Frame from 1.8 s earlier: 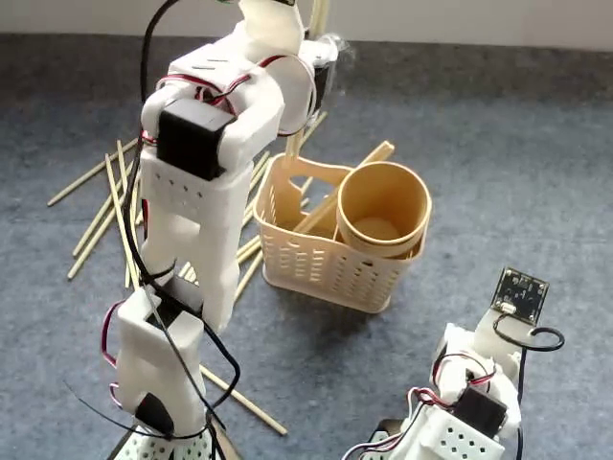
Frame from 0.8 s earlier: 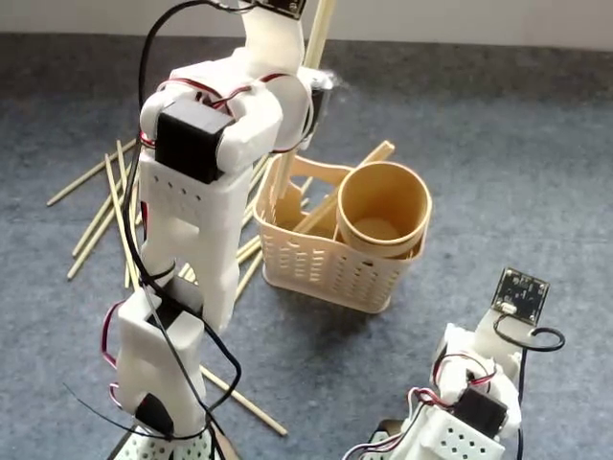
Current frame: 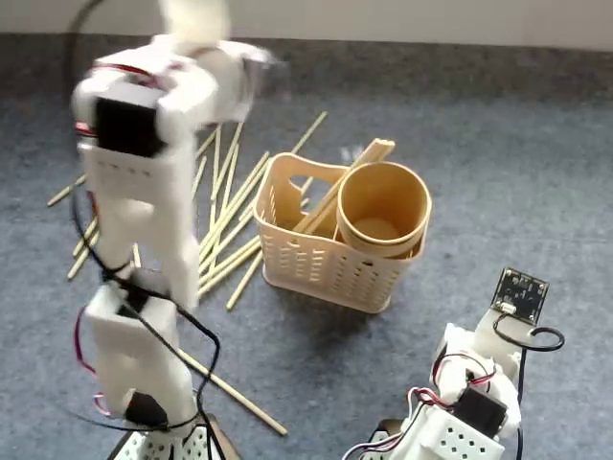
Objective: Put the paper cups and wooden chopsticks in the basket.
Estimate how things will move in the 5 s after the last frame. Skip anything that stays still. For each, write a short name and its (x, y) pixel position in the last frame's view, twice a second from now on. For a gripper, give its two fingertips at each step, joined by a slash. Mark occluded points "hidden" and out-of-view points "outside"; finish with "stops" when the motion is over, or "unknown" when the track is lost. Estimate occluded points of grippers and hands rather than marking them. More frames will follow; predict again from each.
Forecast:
wooden chopstick: (224, 215) (224, 215) (224, 215) (224, 215) (224, 215) (224, 215) (224, 215) (220, 199) (223, 192) (227, 185) (230, 178)
wooden chopstick: (228, 220) (228, 220) (228, 220) (228, 220) (228, 220) (228, 220) (228, 220) (223, 217) (223, 207) (223, 198) (222, 189)
wooden chopstick: (222, 213) (222, 213) (222, 213) (222, 213) (222, 213) (222, 213) (222, 213) (219, 215) (224, 201) (230, 187) (235, 172)
left gripper: (216, 81)/(262, 80) (100, 186)/(140, 190) (170, 251)/(211, 265) (184, 237)/(226, 251) (195, 223)/(238, 238) (196, 223)/(239, 238) (196, 219)/(239, 235) (163, 213)/(203, 217) (175, 207)/(206, 212) (188, 201)/(209, 208) (200, 195)/(212, 203)

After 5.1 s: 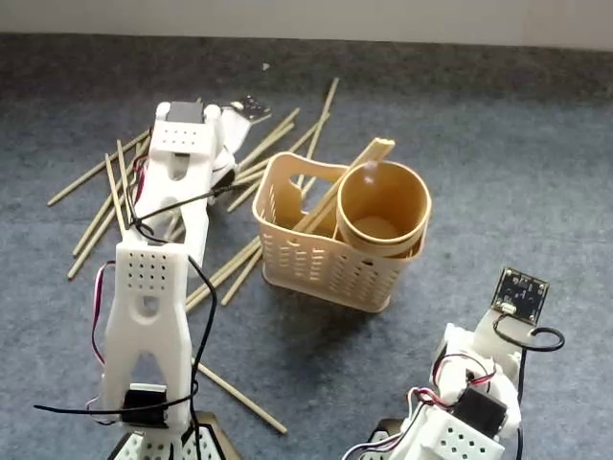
wooden chopstick: (230, 176) (209, 113) (218, 67) (298, 74) (336, 81) (357, 99) (323, 96) (267, 97) (299, 113) (305, 178) (324, 278)
wooden chopstick: (222, 187) (216, 114) (218, 71) (300, 76) (340, 83) (370, 93) (337, 90) (284, 88) (324, 98) (359, 95) (382, 97)
wooden chopstick: (235, 171) (220, 91) (216, 57) (298, 64) (332, 73) (354, 86) (319, 85) (266, 84) (305, 91) (334, 95) (355, 97)
left gripper: (200, 194)/(212, 201) (202, 107)/(213, 113) (212, 71)/(222, 76) (292, 80)/(302, 85) (324, 91)/(335, 96) (339, 109)/(350, 115) (303, 106)/(317, 112) (255, 101)/(274, 106) (293, 115)/(307, 121) (320, 118)/(332, 124) (337, 121)/(348, 127)

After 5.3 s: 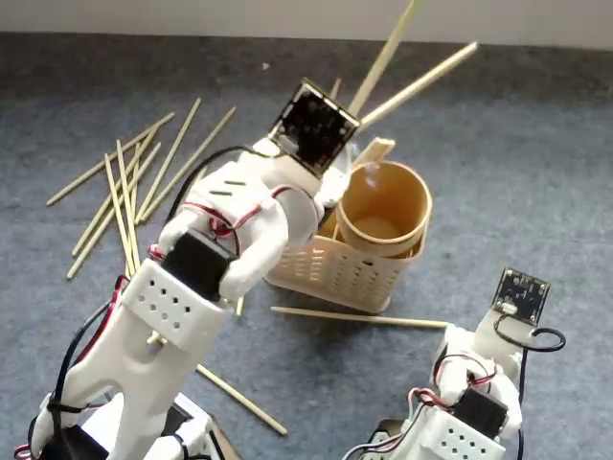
wooden chopstick: (378, 113) (365, 130) (351, 148) (341, 163) (316, 168) (273, 168) (252, 179) (256, 175) (259, 172) (250, 163) (244, 157)
wooden chopstick: (362, 98) (361, 103) (360, 108) (342, 135) (316, 171) stops
left gripper: (339, 132)/(350, 139) (332, 143)/(346, 151) (324, 153)/(341, 163) (308, 163)/(334, 176) (276, 166)/(311, 181) (223, 161)/(260, 175) (162, 165)/(203, 175) (170, 198)/(212, 209) (187, 221)/(230, 234) (207, 191)/(230, 202) (211, 204)/(233, 217)

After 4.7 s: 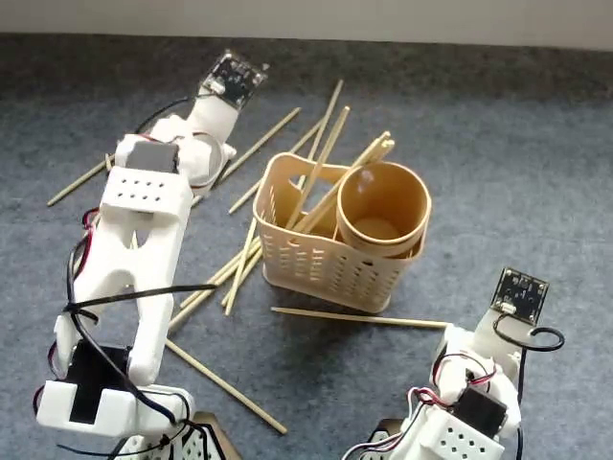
wooden chopstick: (316, 171) (318, 171) (318, 171) (319, 171) (321, 171) (321, 172) (321, 172) (321, 172) (321, 172) (325, 177) (328, 180)
wooden chopstick: (209, 287) (209, 287) (209, 287) (211, 282) (216, 202) (224, 107) (270, 73) (340, 75) (359, 82) (379, 91) (374, 95)
wooden chopstick: (267, 241) (267, 241) (267, 241) (258, 244) (233, 190) (228, 90) (262, 68) (330, 72) (350, 83) (363, 98) (362, 103)
left gripper: (207, 174)/(217, 181) (215, 229)/(247, 249) (212, 256)/(247, 278) (218, 260)/(236, 275) (206, 205)/(218, 213) (217, 104)/(227, 110) (262, 75)/(274, 79) (329, 75)/(345, 79) (346, 88)/(360, 93) (361, 101)/(373, 107) (363, 99)/(378, 105)

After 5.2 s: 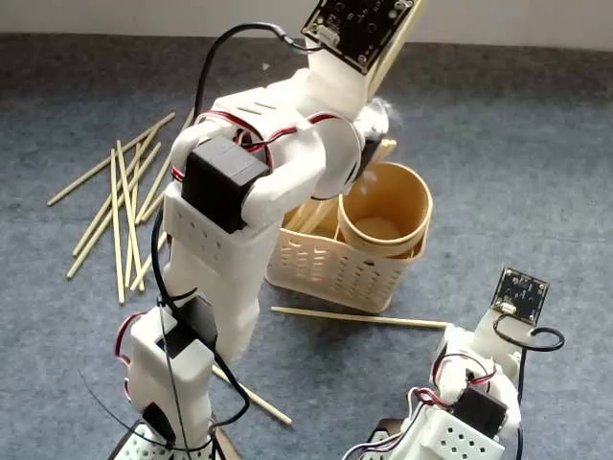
wooden chopstick: (369, 96) (360, 90) (342, 116) (335, 141) (335, 146) (332, 186) (328, 229) (326, 239) stops
wooden chopstick: (360, 103) (345, 265) (383, 306) (395, 313) stops
wooden chopstick: (117, 226) (117, 226) (117, 226) (117, 226) (117, 226) (117, 226) (117, 226) (123, 223) (132, 217) (157, 167) (182, 118)
left gripper: (362, 96)/(378, 103) (353, 91)/(368, 97) (342, 90)/(364, 97) (288, 77)/(325, 83) (271, 118)/(302, 126) (276, 159)/(293, 169) (175, 148)/(188, 153) (112, 166)/(137, 169) (113, 215)/(157, 218) (143, 167)/(174, 170) (173, 120)/(192, 123)

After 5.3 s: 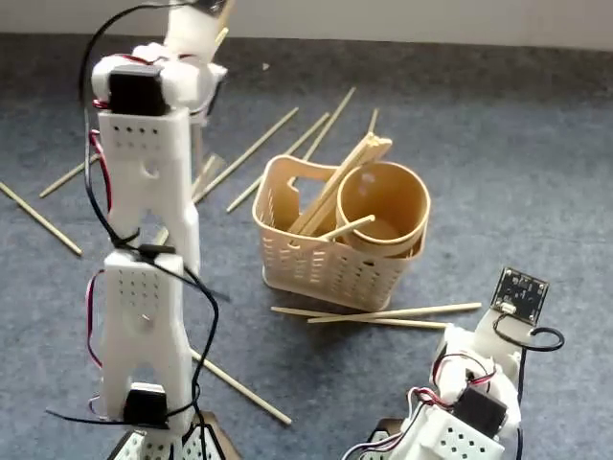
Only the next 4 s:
wooden chopstick: (197, 88) (299, 70) (347, 67) (350, 67) (298, 63) (191, 88) (295, 97) (342, 106) (359, 143)
left gripper: (191, 91)/(202, 95) (294, 73)/(310, 77) (343, 70)/(360, 75) (345, 71)/(362, 76) (290, 82)/(310, 87) (175, 155)/(204, 165) (283, 123)/(301, 130) (325, 115)/(340, 122) (312, 149)/(334, 160)

